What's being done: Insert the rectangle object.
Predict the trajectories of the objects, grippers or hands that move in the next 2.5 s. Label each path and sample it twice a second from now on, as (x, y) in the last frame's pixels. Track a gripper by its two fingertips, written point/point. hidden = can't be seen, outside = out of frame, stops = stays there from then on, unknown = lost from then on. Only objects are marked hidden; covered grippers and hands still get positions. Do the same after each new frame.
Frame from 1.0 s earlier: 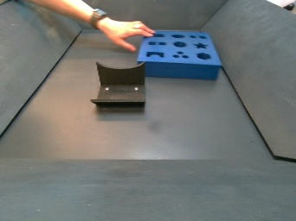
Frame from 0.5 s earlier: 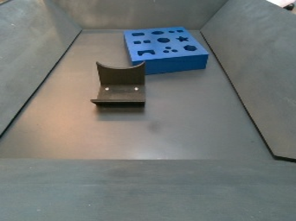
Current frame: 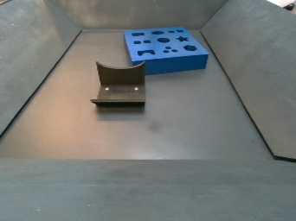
light blue rectangular peg: hidden hidden (139, 5) (134, 13) (135, 18) (138, 19)
robot gripper: outside outside outside (125, 9)/(142, 8) (127, 16)/(142, 16) (130, 18)/(146, 18)

